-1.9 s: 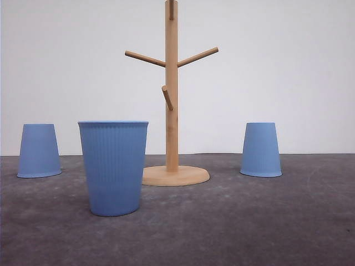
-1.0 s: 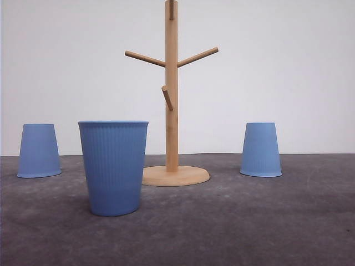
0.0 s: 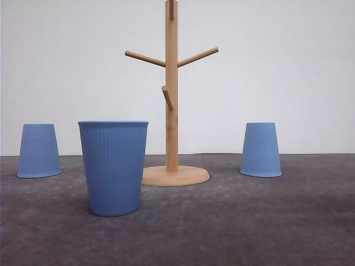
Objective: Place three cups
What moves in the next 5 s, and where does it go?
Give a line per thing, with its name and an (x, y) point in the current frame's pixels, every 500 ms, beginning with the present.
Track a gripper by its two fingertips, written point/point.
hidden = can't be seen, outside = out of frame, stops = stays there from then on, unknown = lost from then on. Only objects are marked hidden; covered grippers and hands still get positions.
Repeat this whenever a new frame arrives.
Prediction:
blue ribbed cup: (39, 151) (39, 151) (39, 151) (39, 151) (39, 151) (39, 147) (45, 115) (65, 60) (95, 38) (121, 52) (133, 63)
left gripper: outside (15, 47)/(0, 54) (56, 86)/(9, 91) (62, 131)/(16, 135) (64, 138)/(22, 142) (58, 133)/(22, 137) (55, 97)/(24, 108) (67, 37)/(43, 61) (93, 13)/(77, 44) (119, 28)/(103, 58) (132, 36)/(113, 69)

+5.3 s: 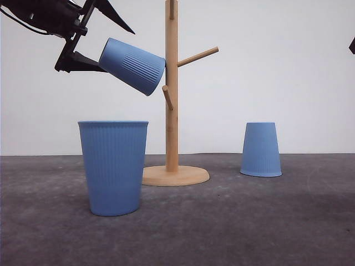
blue ribbed cup: (261, 150) (261, 150) (261, 150) (261, 150) (261, 150) (261, 150) (261, 150) (261, 150) (265, 144) (278, 114) (275, 59)
left gripper: (135, 34)/(110, 71) (121, 34)/(97, 76) (71, 42)/(37, 69) (37, 46)/(11, 69) (21, 46)/(0, 69) stops
right gripper: (351, 51)/(354, 70) (351, 51)/(354, 70) (350, 50)/(354, 69) (336, 67)/(354, 82) (291, 80)/(324, 90) (248, 96)/(286, 103) (238, 118)/(277, 123) (239, 134)/(276, 137) (247, 131)/(279, 131) (259, 100)/(293, 101) (267, 42)/(295, 52)

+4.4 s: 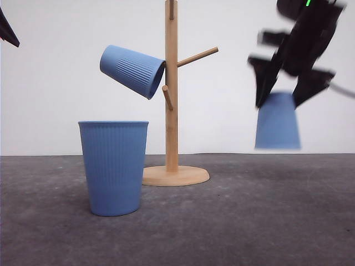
blue ribbed cup: (278, 121) (275, 66) (269, 23) (238, 47) (220, 57) (211, 64) (211, 65) (210, 68) stops
left gripper: (19, 46)/(0, 69) (19, 46)/(0, 69) (19, 46)/(0, 69) (19, 46)/(0, 69) (19, 46)/(0, 69) (19, 46)/(0, 69) (19, 46)/(0, 69) (19, 46)/(0, 69) (18, 47)/(0, 70) (33, 55)/(0, 79) (80, 96)/(37, 115)
right gripper: (258, 108)/(293, 108) (266, 50)/(294, 59) (268, 3)/(291, 21) (237, 20)/(259, 51) (220, 28)/(244, 59) (213, 32)/(240, 63) (213, 29)/(241, 60) (223, 32)/(245, 59) (247, 28)/(269, 50) (323, 59)/(349, 76) (337, 54)/(354, 70)

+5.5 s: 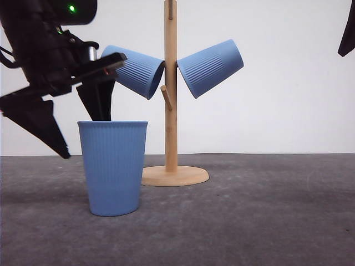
blue ribbed cup: (113, 167) (103, 161) (147, 14) hidden hidden hidden hidden hidden hidden (222, 0) (220, 5)
left gripper: (108, 141)/(68, 158) (73, 152)/(67, 157) (131, 37)/(130, 44) (169, 2)/(169, 3) (191, 0)/(191, 0) (202, 0)/(202, 0) (199, 0)/(199, 0) (195, 0)/(197, 0) (165, 0)/(169, 25) (106, 23)/(93, 70) (56, 22)/(25, 55)
right gripper: (341, 55)/(354, 71) outside (342, 27)/(354, 64) outside outside (237, 0)/(236, 0) (222, 0)/(219, 0) (223, 0)/(220, 0) (237, 0)/(235, 0) (248, 0)/(249, 5) (231, 0)/(247, 18)

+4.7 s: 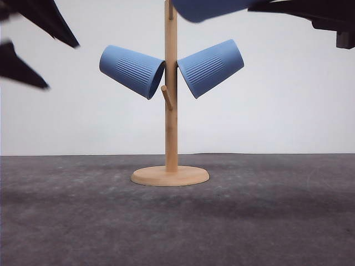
blue ribbed cup: (222, 0) (218, 9) (194, 37) (186, 77) (178, 91) (176, 100) (176, 99) (174, 98) (171, 106) (166, 109) (164, 110)
left gripper: (78, 47)/(48, 88) (37, 1)/(6, 26) (35, 1)/(4, 27) (43, 0)/(15, 24) (45, 0)/(18, 23) (45, 0)/(19, 23) (45, 0)/(18, 23) (45, 0)/(18, 23) (45, 0)/(18, 23) (44, 0)/(17, 25) (38, 6)/(11, 32)
right gripper: (244, 0)/(248, 9) (219, 0)/(246, 25) (171, 21)/(220, 54) (165, 70)/(210, 93) (158, 87)/(199, 107) (157, 96)/(196, 115) (157, 95)/(195, 114) (155, 92)/(193, 112) (154, 92)/(194, 112) (156, 68)/(198, 93) (197, 43)/(241, 64)

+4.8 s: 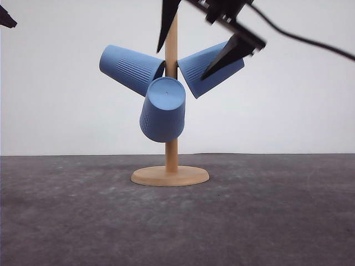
left gripper: (44, 0)/(16, 25) (28, 15)/(5, 41) (20, 48)/(0, 67) outside outside outside outside outside outside outside outside
right gripper: (158, 52)/(201, 79) (257, 29)/(300, 41) (318, 58)/(349, 65) (340, 81)/(354, 91) (346, 80)/(354, 91) (345, 80)/(354, 91) (345, 79)/(354, 90) outside outside outside outside

